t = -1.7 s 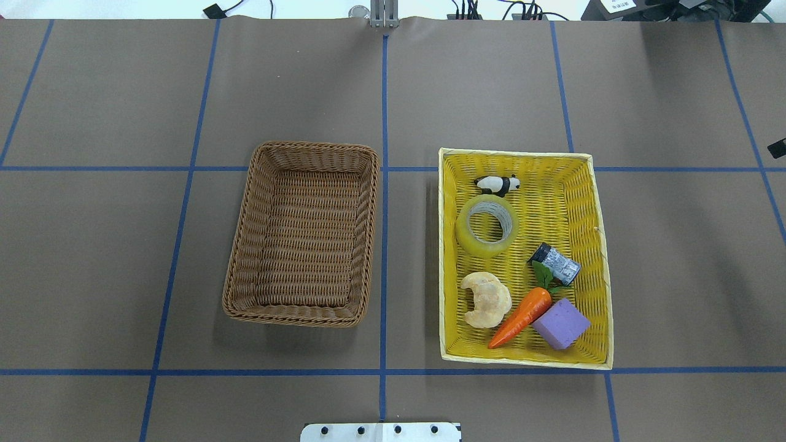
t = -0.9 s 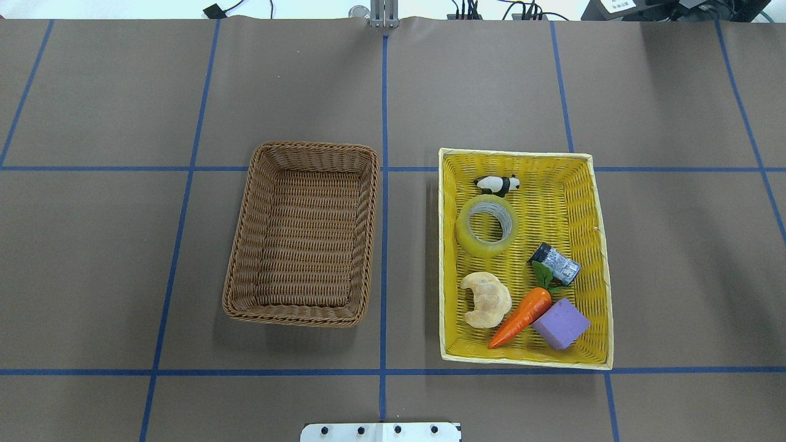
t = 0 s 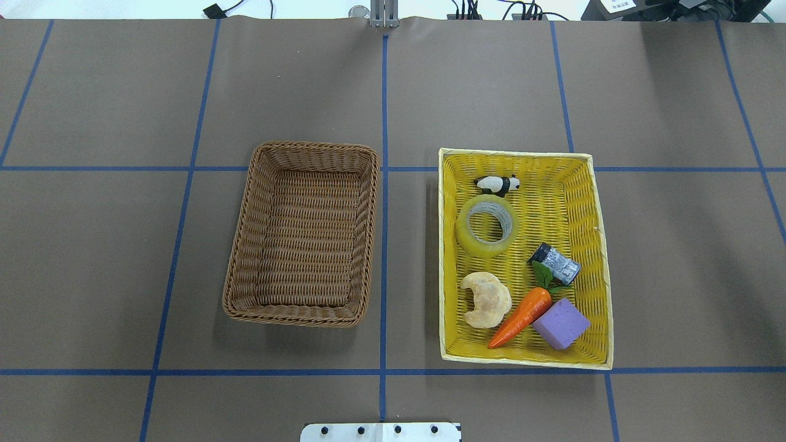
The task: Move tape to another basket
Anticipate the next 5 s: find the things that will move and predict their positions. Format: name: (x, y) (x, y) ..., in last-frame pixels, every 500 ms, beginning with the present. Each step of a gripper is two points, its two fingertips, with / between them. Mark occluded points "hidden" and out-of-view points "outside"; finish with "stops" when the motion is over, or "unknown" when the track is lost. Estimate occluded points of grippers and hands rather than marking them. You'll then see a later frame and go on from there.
yellow tape roll: (486, 226) (486, 226) (486, 226) (486, 226) (486, 226) (486, 226) (486, 226) (486, 226) (486, 226) (486, 210) (471, 191)
robot's right gripper: outside (783, 167)/outside (709, 160)/(749, 156) (582, 174)/(623, 175) (513, 205)/(552, 196) (496, 207)/(533, 194) (492, 209)/(529, 198) (491, 219)/(527, 208) (496, 222)/(516, 216) (501, 212)/(510, 210) (491, 191)/(501, 191)

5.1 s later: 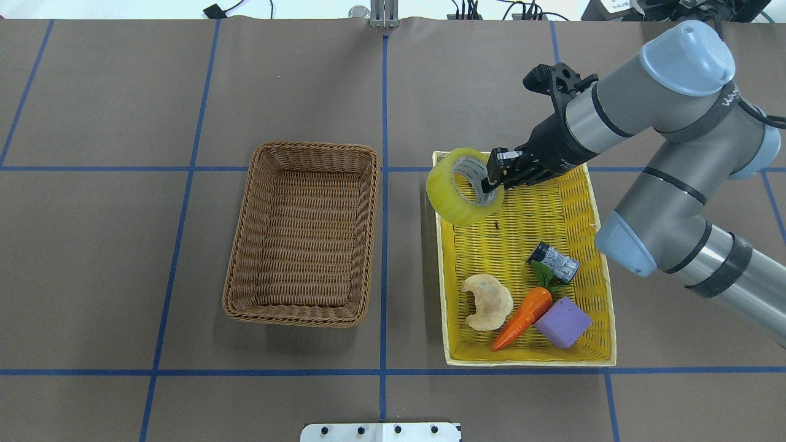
yellow tape roll: (464, 187) (435, 183) (420, 180) (394, 176) (379, 198) (367, 220) (364, 218) (366, 225) (365, 231) (340, 213) (331, 199)
robot's left gripper: outside (93, 134)/(131, 114) (186, 149)/(218, 130) (267, 164)/(281, 123) (309, 194)/(304, 142) (346, 218)/(337, 165) (362, 226)/(356, 182) (372, 214)/(369, 196) (371, 210)/(369, 196) (345, 196)/(343, 185) (342, 184)/(346, 176)
robot's right gripper: (484, 189)/(493, 190) (454, 190)/(463, 193) (438, 189)/(447, 193) (413, 188)/(420, 194) (391, 218)/(396, 228) (380, 241)/(385, 251) (377, 237)/(382, 248) (370, 239)/(375, 252) (378, 208)/(394, 256) (433, 173)/(444, 216) (523, 177)/(533, 201)

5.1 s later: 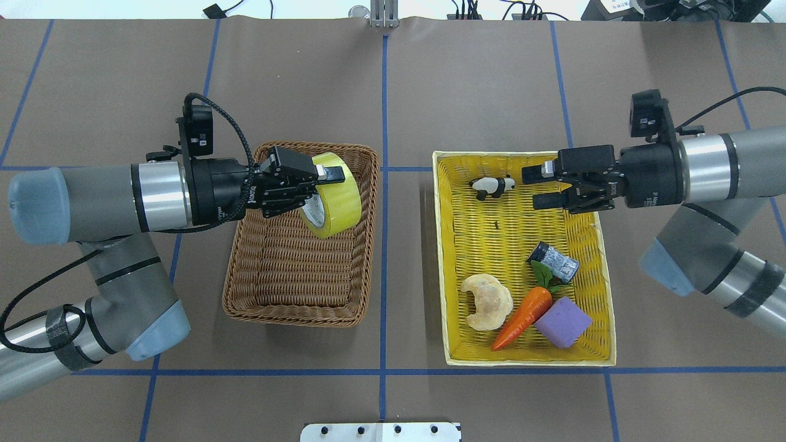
yellow tape roll: (328, 195) (305, 200) (289, 209) (284, 229) (286, 232) (290, 232) (296, 231) stops
robot's left gripper: (340, 182)/(346, 175) (326, 188)/(335, 181) (312, 198)/(324, 194) (308, 224)/(320, 220) (309, 232)/(321, 228) (315, 227)/(326, 223) (319, 230)/(330, 226) (313, 232)/(334, 225) (261, 203)/(308, 193) (103, 145)/(153, 155) outside
robot's right gripper: (552, 177)/(562, 196) (636, 155)/(655, 159) (694, 146)/(722, 138) (742, 150)/(775, 135) (772, 159)/outside (774, 166)/outside (773, 167)/outside (770, 167)/outside (769, 166)/outside (774, 161)/outside (781, 161)/outside

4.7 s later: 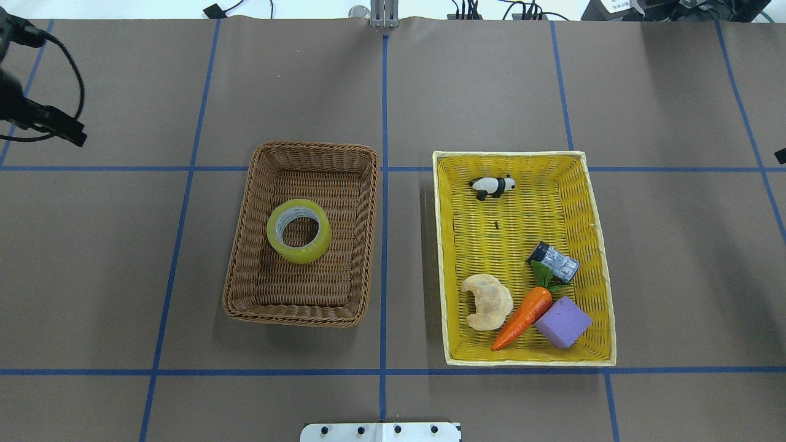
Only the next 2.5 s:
robot's left gripper: (31, 125)/(81, 141) outside outside outside stops
robot's right gripper: (777, 160)/outside (785, 162)/outside outside outside outside outside

